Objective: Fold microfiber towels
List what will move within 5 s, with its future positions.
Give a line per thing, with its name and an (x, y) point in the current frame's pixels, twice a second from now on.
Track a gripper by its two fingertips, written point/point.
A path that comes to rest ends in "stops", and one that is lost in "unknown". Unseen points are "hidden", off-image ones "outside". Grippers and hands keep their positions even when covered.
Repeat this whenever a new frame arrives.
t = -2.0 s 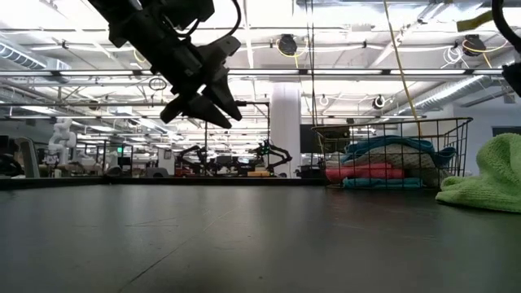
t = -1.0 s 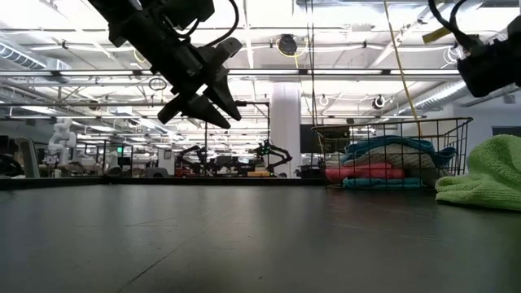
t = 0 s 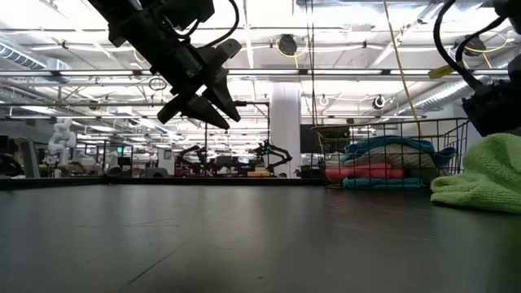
green microfiber towel: (490, 178) (438, 154) (340, 76) (343, 88) (342, 62) (341, 52) (340, 51) (339, 50) stops
robot's left gripper: (230, 127)/(239, 119) (230, 127)/(239, 119) (231, 126)/(240, 118) (232, 126)/(241, 117) (262, 85)/(269, 71) (268, 67)/(274, 47) (271, 91)/(283, 68) (284, 82)/(294, 58) (293, 86)/(303, 62) (296, 83)/(305, 59) (291, 90)/(301, 69)
robot's right gripper: outside (492, 121)/(492, 121) outside outside outside outside outside outside outside outside outside

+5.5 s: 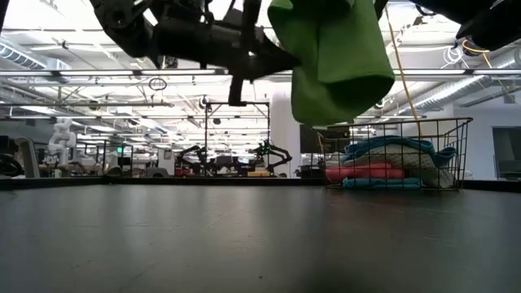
green microfiber towel: (334, 49) (285, 52) (262, 54) (267, 59) (265, 80) (255, 88) (247, 94) (246, 91) (247, 100) (247, 113) (247, 121)
robot's left gripper: (298, 60)/(299, 60) (225, 42)/(225, 42) outside outside outside outside outside outside outside outside (240, 7)/(240, 7)
robot's right gripper: outside outside (333, 6)/(333, 7) (333, 6)/(333, 6) (335, 64)/(335, 64) (307, 88)/(307, 88) (282, 85)/(282, 85) (273, 74)/(273, 75) (283, 86)/(285, 87) (279, 50)/(282, 55) (253, 34)/(257, 38)

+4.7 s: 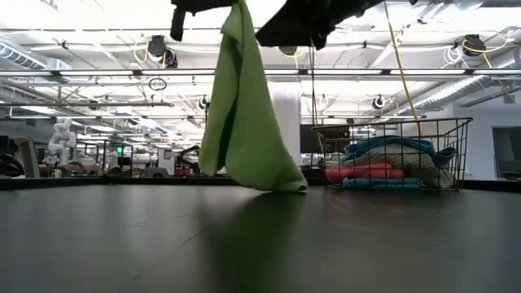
green microfiber towel: (247, 117) (250, 121) (262, 118) (273, 115) (280, 110) (262, 82) (241, 103) (261, 99) stops
robot's left gripper: outside (246, 9)/(246, 8) (261, 12)/(261, 11) outside outside outside outside outside outside outside outside
robot's right gripper: (258, 38)/(261, 44) (256, 37)/(260, 40) (265, 47)/(270, 48) (275, 71)/(279, 70) (274, 73)/(278, 72) (266, 65)/(268, 69) (292, 75)/(291, 77) (289, 69)/(288, 71) (309, 90)/(308, 93) (325, 137)/(326, 139) (301, 113)/(303, 121)

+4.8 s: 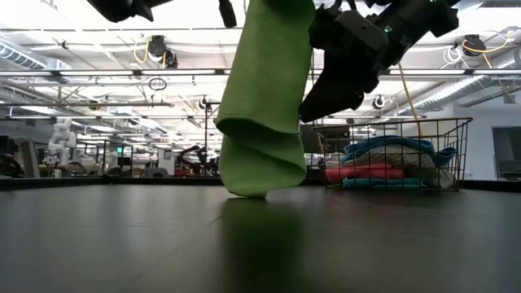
green microfiber towel: (265, 98) (263, 98) (260, 101) (257, 96) (265, 99) (267, 101) (297, 111) (318, 118) (339, 125) (328, 125) (326, 124)
robot's left gripper: outside outside outside outside outside outside (268, 20)/(268, 18) (234, 94)/(237, 89) (247, 84)/(253, 69) (279, 110)/(288, 99) (308, 111)/(321, 101)
robot's right gripper: (302, 114)/(303, 120) (296, 122)/(299, 126) (288, 115)/(291, 124) (279, 81)/(280, 97) (270, 61)/(272, 73) (275, 78)/(275, 78) (331, 37)/(331, 37) (362, 23)/(362, 23) (364, 36)/(364, 36) (347, 32)/(347, 32) (343, 25)/(343, 25)

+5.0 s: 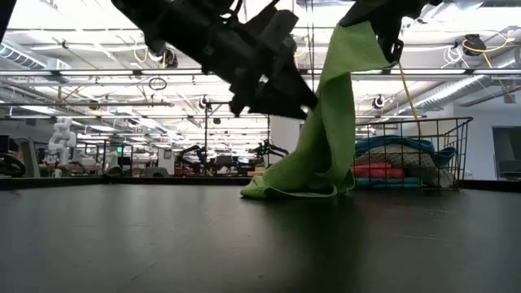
green microfiber towel: (326, 124) (323, 124) (323, 124) (326, 119) (287, 103) (246, 93) (257, 89) (235, 105) (228, 110) (227, 109) (236, 130)
robot's left gripper: (308, 111)/(321, 101) (298, 119)/(313, 110) (311, 110)/(312, 109) (301, 103)/(301, 103) (234, 24)/(234, 24) (198, 14)/(198, 14) outside (176, 20)/(176, 20) (174, 31)/(174, 31) (152, 32)/(152, 32) (96, 63)/(96, 63)
robot's right gripper: (343, 25)/(343, 25) (339, 18)/(339, 18) (339, 18)/(339, 18) (349, 10)/(349, 10) (314, 9)/(314, 9) (281, 12)/(281, 12) outside (275, 29)/(275, 29) (274, 34)/(274, 34) (289, 26)/(289, 26) (340, 68)/(340, 68)

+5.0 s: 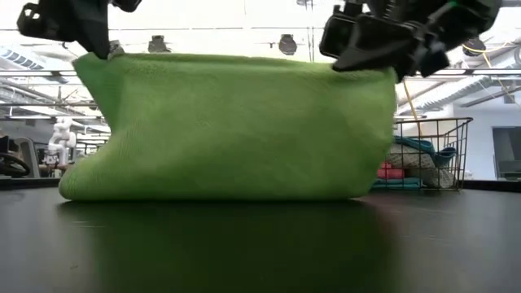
green microfiber towel: (236, 130) (219, 141) (211, 151) (209, 162) (207, 172) (202, 178) (197, 183) stops
robot's left gripper: (96, 63)/(96, 63) (95, 80)/(95, 80) (120, 96)/(120, 96) (105, 132)/(105, 132) (116, 147)/(117, 147) (118, 148)/(124, 151) (125, 149)/(134, 152) (104, 130)/(114, 133) (104, 117)/(112, 120) (108, 118)/(118, 120) (114, 125)/(125, 127)
robot's right gripper: (340, 68)/(340, 68) (302, 97)/(302, 97) (284, 116)/(284, 116) (285, 135)/(285, 135) (288, 159)/(288, 159) (297, 168)/(298, 167) (277, 132)/(278, 134) (241, 134)/(241, 135) (264, 173)/(265, 174) (254, 166)/(257, 170) (260, 171)/(261, 176)

